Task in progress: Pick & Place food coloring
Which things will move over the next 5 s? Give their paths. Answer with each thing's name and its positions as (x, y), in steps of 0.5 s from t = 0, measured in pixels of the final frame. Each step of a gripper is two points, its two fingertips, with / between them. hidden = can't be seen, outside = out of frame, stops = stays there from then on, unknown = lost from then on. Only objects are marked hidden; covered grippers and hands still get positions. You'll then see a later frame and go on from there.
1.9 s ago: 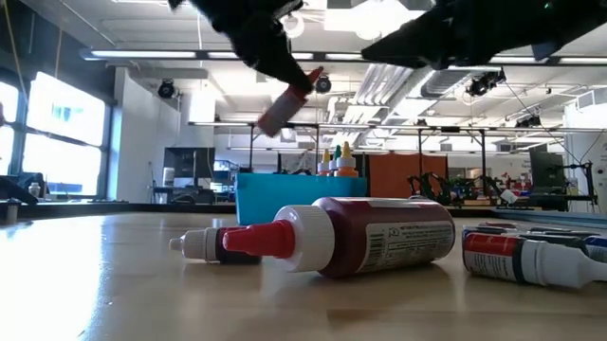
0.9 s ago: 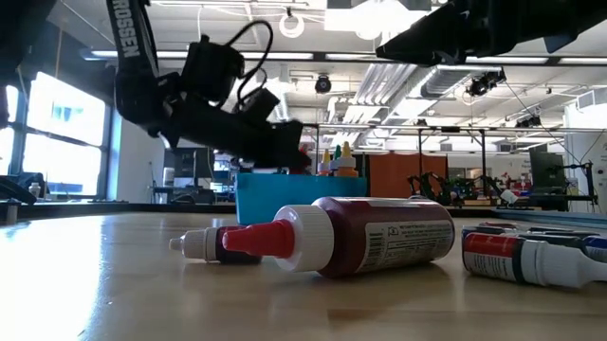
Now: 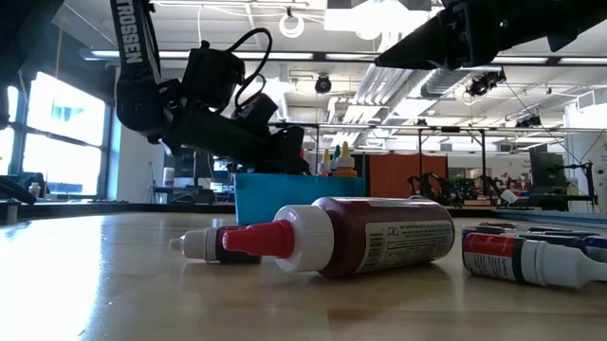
robot's left gripper: (299, 168)/(307, 167) (301, 169)/(309, 169) (299, 170)/(313, 169) (298, 166)/(310, 165) (302, 156)/(309, 155) (320, 158)/(329, 158) (314, 155)/(325, 155) (300, 93)/(310, 93) (283, 71)/(292, 71) (258, 46)/(265, 46) (242, 25)/(250, 24)
robot's right gripper: (378, 59)/(375, 60) (379, 63)/(376, 63) (379, 63)/(376, 63) (379, 63)/(376, 62) (379, 63)/(376, 62) (379, 63)/(375, 62) (379, 63)/(375, 62) (382, 48)/(373, 49) (334, 53)/(319, 55) outside outside

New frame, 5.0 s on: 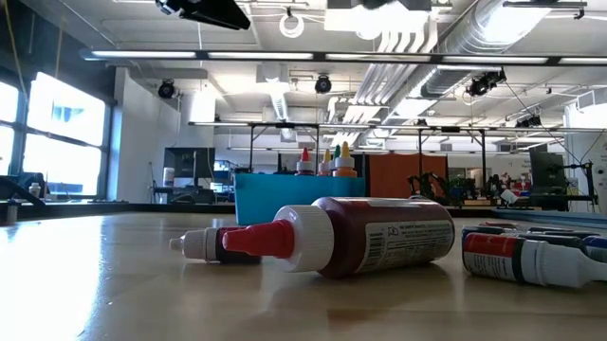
large dark red food coloring bottle: (345, 237) (345, 237) (334, 234) (308, 227) (278, 222) (264, 217) (321, 218) (382, 219) (399, 218) (412, 218) (449, 218)
small dark purple bottle with white cap: (217, 245) (217, 245) (209, 244) (188, 242) (190, 246) (200, 249) (199, 248) (208, 247) stops
robot's left gripper: (242, 25)/(250, 24) (246, 15)/(255, 12) (249, 7)/(258, 4) (249, 6)/(258, 5) (249, 6)/(257, 5) (240, 6)/(249, 8) (238, 8)/(247, 11) (234, 10)/(243, 14) stops
robot's right gripper: outside (342, 86)/(291, 103) (368, 258)/(318, 245) (344, 244)/(315, 234) (287, 198)/(263, 188) (239, 192)/(221, 183) (264, 230)/(251, 217) (344, 157)/(338, 153) (399, 199)/(413, 190) (393, 202)/(409, 194) (419, 249)/(437, 239)

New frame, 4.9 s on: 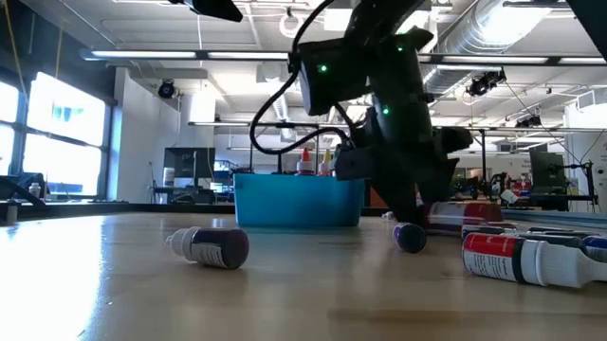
large dark red food coloring bottle: (449, 218) (449, 217) (392, 166) (335, 116) (312, 86) (314, 120) (312, 159) (315, 177) (313, 185) stops
robot's right gripper: (416, 240)/(434, 231) (408, 239)/(416, 232) (345, 172)/(349, 169) (325, 58)/(330, 60) (324, 65)/(327, 71) (323, 97)/(323, 100) (316, 127)/(314, 129) (320, 154)/(317, 155) (316, 153)/(313, 151) (344, 85)/(341, 85) (400, 147)/(399, 145)

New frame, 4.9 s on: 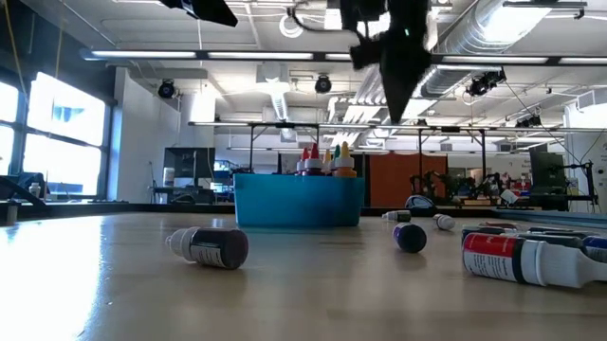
small dark bottle with white cap: (397, 217) (397, 217) (397, 217) (397, 217) (396, 213) (364, 181) (299, 131) (284, 135) (275, 137) hidden hidden
large orange food coloring bottle: (345, 183) (345, 183) (345, 183) (345, 183) (345, 183) (339, 182) (327, 181) hidden hidden hidden hidden
robot's right gripper: (397, 127)/(397, 127) (398, 192)/(397, 189) (394, 199)/(393, 197) (398, 218)/(397, 215) (397, 225)/(397, 224) (374, 171)/(375, 171) (301, 138)/(302, 139) (273, 101)/(274, 103) (260, 142)/(266, 141) (269, 166)/(271, 166) (266, 156)/(268, 156)

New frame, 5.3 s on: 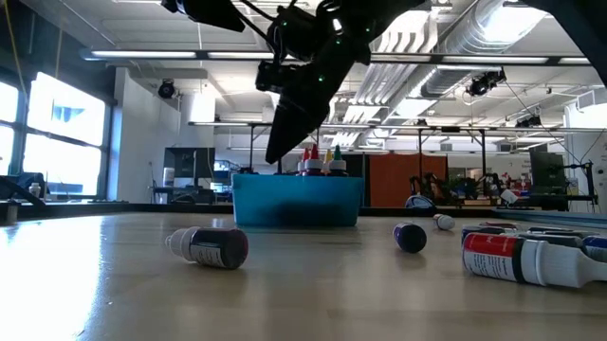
robot's left gripper: (238, 22)/(245, 26) (250, 42)/(255, 43) (266, 109)/(267, 106) (275, 150)/(276, 148) (272, 180)/(274, 180) (267, 186)/(268, 182) (265, 198)/(266, 193) (266, 200)/(266, 195) (266, 216)/(266, 212) (264, 216)/(264, 214) (263, 184)/(263, 183)
robot's right gripper: (268, 159)/(269, 160) (297, 99)/(296, 98) (381, 42)/(384, 45) (406, 78)/(407, 81) (415, 60)/(415, 65) stops

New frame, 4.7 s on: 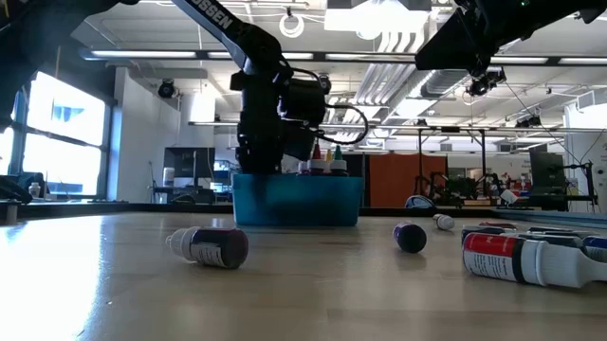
robot's left gripper: (258, 212)/(258, 209) (265, 177)/(265, 177) (271, 192)/(270, 187) (276, 204)/(275, 199) (267, 204)/(267, 200) (266, 203)/(267, 202) (260, 197)/(262, 196) (267, 213)/(269, 211) (279, 222)/(280, 221) (266, 211)/(266, 210) (257, 170)/(257, 168)

